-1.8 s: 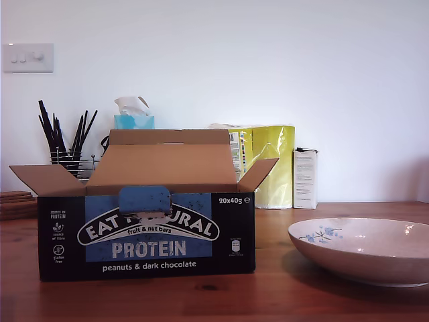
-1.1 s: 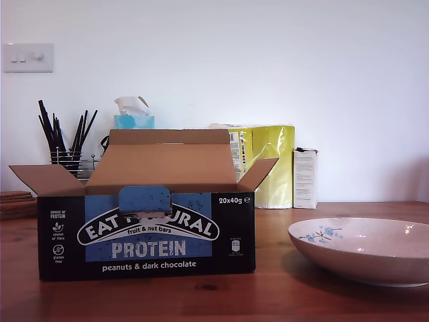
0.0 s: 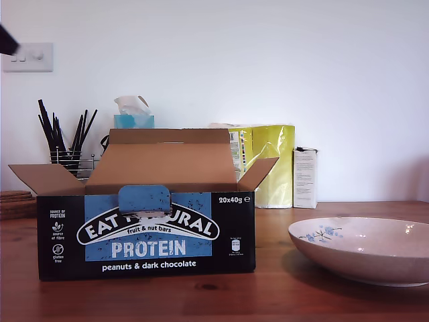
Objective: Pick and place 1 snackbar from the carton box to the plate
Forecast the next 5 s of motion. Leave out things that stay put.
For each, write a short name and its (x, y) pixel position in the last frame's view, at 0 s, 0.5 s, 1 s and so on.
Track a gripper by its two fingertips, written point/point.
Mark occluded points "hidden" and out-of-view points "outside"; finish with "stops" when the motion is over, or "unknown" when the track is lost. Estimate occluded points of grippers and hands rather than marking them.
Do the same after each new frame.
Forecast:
blue wrapped snack bar: hidden hidden hidden hidden hidden hidden hidden hidden (164, 140) (226, 118) (301, 80)
black robot gripper: (13, 54)/(17, 48) (94, 93)/(99, 87) (136, 121)/(158, 112) (132, 162)/(171, 155) (126, 170)/(170, 165) (126, 193)/(171, 189) (131, 207)/(167, 204) (135, 211)/(159, 209) (147, 152)/(172, 157) (211, 118)/(238, 120) (286, 84)/(314, 79)

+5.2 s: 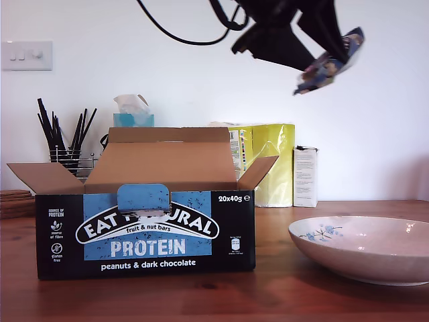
blue wrapped snack bar: (330, 63) (368, 122) (387, 188) (384, 203) (381, 217) (378, 231) (386, 242) stops
black robot gripper: (316, 69)/(345, 62) (353, 126)/(383, 123) (369, 188)/(404, 193) (366, 201)/(401, 208) (364, 213)/(398, 222) (361, 225)/(395, 236) (362, 240)/(405, 248) (381, 176)/(406, 175) (382, 146)/(391, 144) (302, 112)/(307, 110) (237, 119)/(243, 117)

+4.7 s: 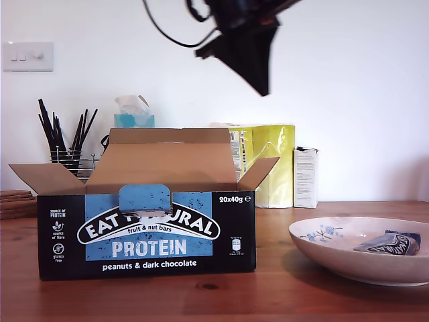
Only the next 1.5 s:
black robot gripper: (262, 96)/(267, 94) (221, 134)/(227, 132) (151, 110)/(157, 106) outside

